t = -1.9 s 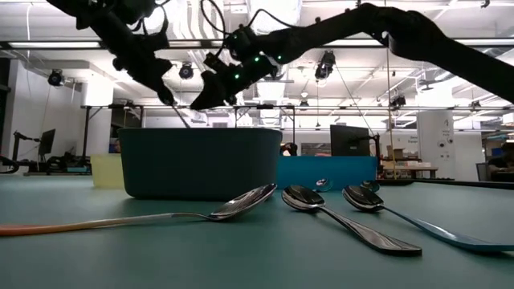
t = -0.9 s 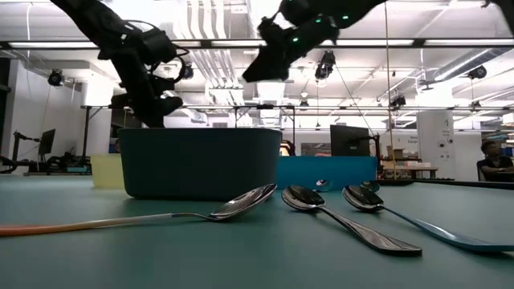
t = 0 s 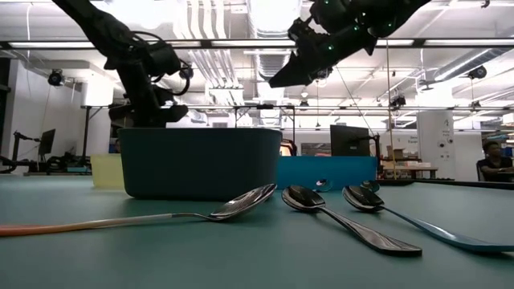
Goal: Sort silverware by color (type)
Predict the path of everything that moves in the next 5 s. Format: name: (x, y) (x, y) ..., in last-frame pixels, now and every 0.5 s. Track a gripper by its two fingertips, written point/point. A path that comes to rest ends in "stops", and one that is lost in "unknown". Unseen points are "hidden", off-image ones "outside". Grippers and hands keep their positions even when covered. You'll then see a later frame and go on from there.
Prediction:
robot's left gripper: (161, 144)/(162, 144) (160, 143)/(164, 143) (174, 146)/(177, 145) (185, 142)/(188, 142) (206, 112)/(207, 112) (218, 88)/(219, 88) (259, 68)/(260, 67) (286, 103)/(288, 102) (300, 135)/(303, 134) (301, 147)/(304, 147) (307, 152)/(319, 149)
robot's right gripper: (269, 83)/(270, 85) (269, 84)/(270, 85) (269, 84)/(270, 86) (274, 92)/(276, 96) (275, 94)/(280, 102) (308, 109)/(311, 115) (299, 77)/(300, 81) (317, 48)/(317, 52) (349, 30)/(346, 36) (358, 28)/(354, 34) (359, 29)/(355, 36)

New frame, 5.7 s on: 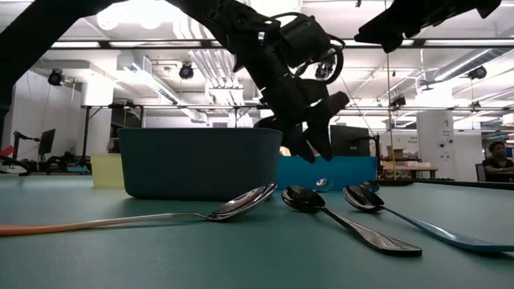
shiny silver spoon: (318, 188) (318, 188) (318, 188) (318, 188) (318, 188) (318, 188) (319, 184) (320, 179) (319, 164) (310, 140) (302, 130)
robot's left gripper: (313, 161)/(327, 159) (314, 162)/(326, 162) (310, 183)/(322, 185) (308, 183)/(318, 186) (306, 186)/(316, 188) (306, 192)/(317, 195) (312, 193)/(316, 194) (320, 187)/(320, 187) (322, 165)/(322, 165) (307, 132)/(307, 132) (302, 128)/(302, 128)

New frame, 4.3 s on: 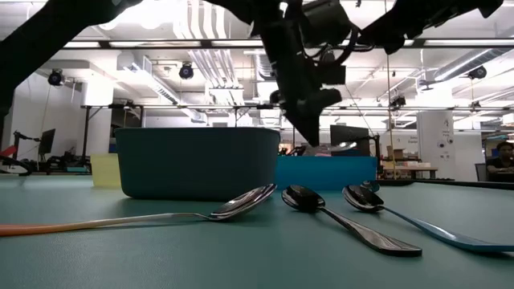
shiny silver spoon: (316, 147) (300, 129) (304, 130) (306, 135) (307, 142) (309, 148) hidden hidden hidden hidden hidden
robot's left gripper: (313, 143)/(313, 143) (299, 130)/(299, 130) (300, 130)/(300, 130) (311, 125)/(311, 125) (307, 131)/(307, 131) (307, 146)/(307, 146) (306, 151)/(306, 151) (305, 156)/(305, 156) (303, 162)/(303, 162) stops

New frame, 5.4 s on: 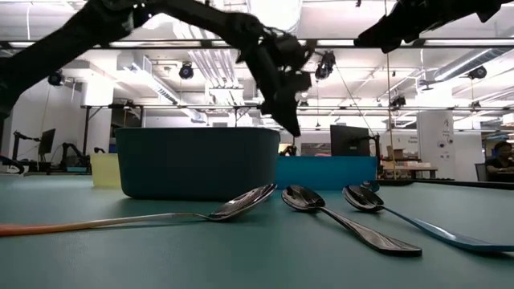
robot's left gripper: (296, 135)/(297, 135) (285, 99)/(285, 99) (262, 88)/(262, 88) (231, 80)/(231, 81) (220, 63)/(220, 63) (217, 66)/(217, 66) (216, 70)/(216, 70) stops
robot's right gripper: (357, 39)/(353, 43) (353, 41)/(352, 48) (342, 67)/(343, 75) (349, 139)/(357, 146) (359, 150)/(371, 157) (358, 154)/(371, 156) (366, 163)/(377, 162) (362, 181)/(377, 180) (362, 195)/(375, 194) (368, 200)/(381, 199) (376, 201)/(377, 201)

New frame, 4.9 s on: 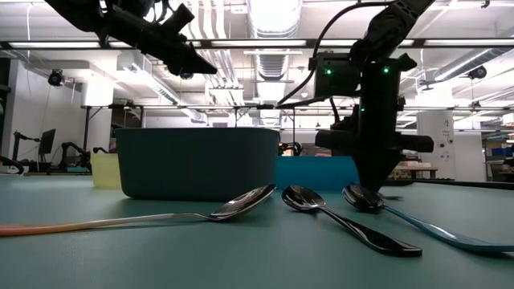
dark metal spoon: (375, 192) (375, 181) (329, 137) (283, 83) (270, 52) (277, 52) (278, 54) (279, 56) (279, 58) (279, 58) (270, 56)
robot's left gripper: (216, 72)/(216, 72) (216, 72)/(216, 72) (217, 70)/(217, 70) (225, 53)/(225, 53) (245, 49)/(245, 49) (247, 38)/(248, 38) (260, 47)/(270, 42) (266, 39)/(276, 32) (271, 40)/(277, 37) (270, 41)/(270, 41) (269, 40)/(269, 40)
robot's right gripper: (375, 201)/(379, 200) (380, 190)/(381, 190) (333, 142)/(333, 142) (264, 72)/(264, 72) (267, 49)/(267, 49) (274, 50)/(274, 50) (274, 53)/(274, 53) (274, 54)/(274, 54) stops

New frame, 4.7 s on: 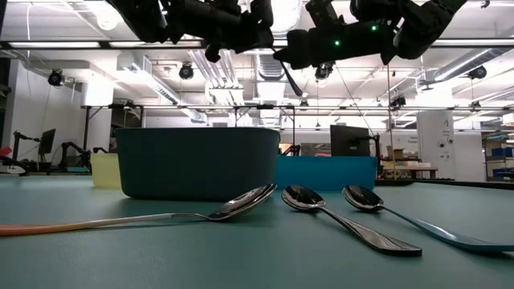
dark metal spoon: (279, 58) (264, 55) (220, 67) hidden hidden hidden hidden hidden hidden hidden hidden
robot's left gripper: (270, 41)/(270, 41) (260, 43)/(260, 43) (218, 53)/(218, 53) (178, 78)/(178, 78) (167, 111)/(167, 111) (167, 129)/(167, 129) (171, 135)/(171, 135) (170, 139)/(170, 139) (169, 140)/(170, 140) stops
robot's right gripper: (273, 57)/(275, 56) (276, 52)/(282, 52) (286, 56)/(291, 56) (289, 69)/(294, 70) (292, 81)/(297, 82) (296, 96)/(301, 96) stops

